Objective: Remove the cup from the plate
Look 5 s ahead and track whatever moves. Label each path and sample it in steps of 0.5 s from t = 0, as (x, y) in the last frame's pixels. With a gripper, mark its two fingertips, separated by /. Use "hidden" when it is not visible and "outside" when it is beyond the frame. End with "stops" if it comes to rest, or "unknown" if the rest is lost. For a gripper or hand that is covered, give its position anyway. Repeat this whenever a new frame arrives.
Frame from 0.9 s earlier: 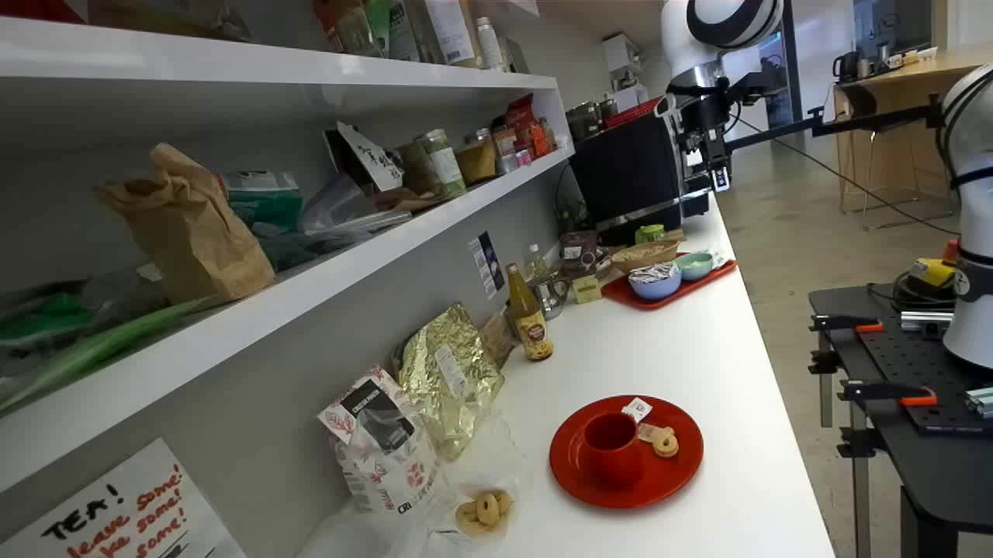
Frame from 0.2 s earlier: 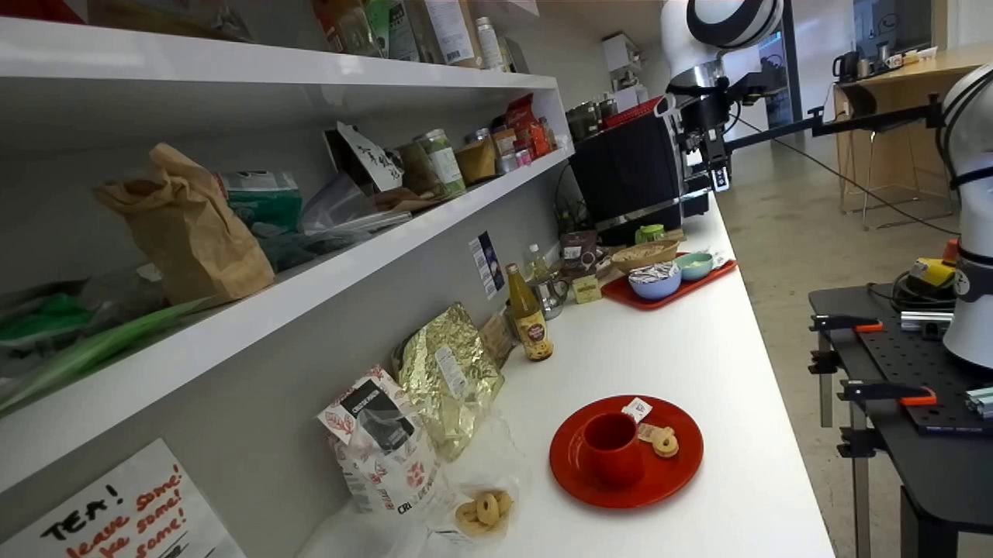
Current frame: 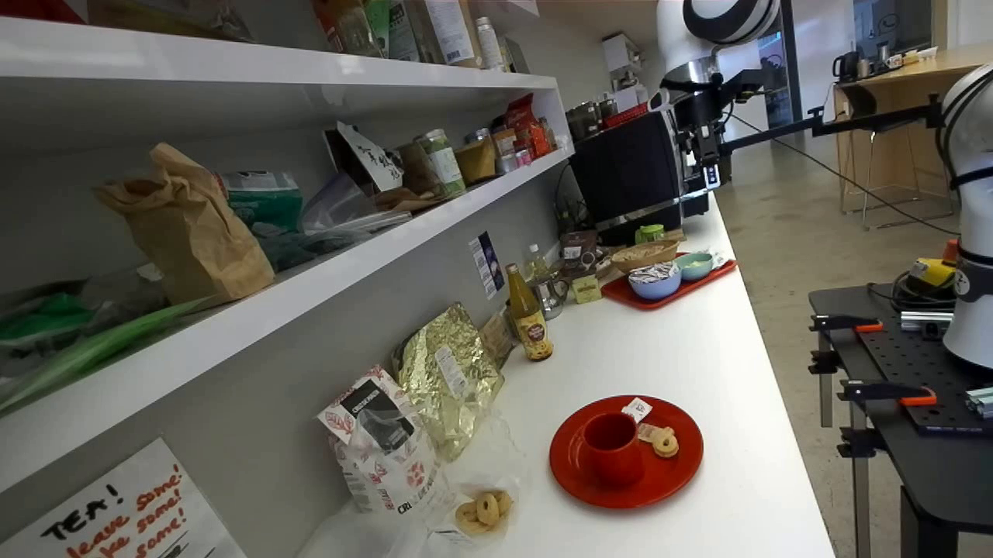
gripper: (709, 187)/(713, 189) (645, 189)/(649, 189) (610, 238)/(618, 243) (580, 284)/(583, 296) (586, 328)/(585, 345) (603, 363)/(604, 385) (600, 385)/(599, 413) (600, 397)/(595, 428) (612, 413)/(609, 439) (616, 427)/(615, 434) (611, 422)/(610, 425)

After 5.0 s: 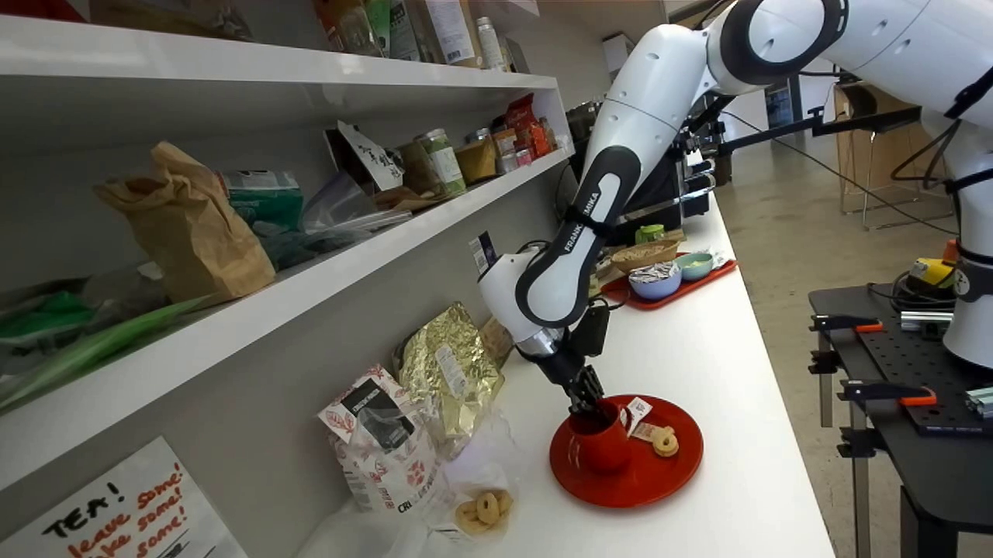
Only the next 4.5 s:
red mug: (600, 436) (578, 383) (594, 333) (618, 324) (629, 334) (638, 346) (645, 354) (648, 358) stops
gripper: (611, 422)/(610, 425) (588, 373)/(587, 375) (606, 329)/(605, 331) (633, 318)/(632, 319) (642, 328)/(641, 329) (652, 342)/(651, 344) (657, 348)/(656, 350) (662, 355)/(661, 357) stops

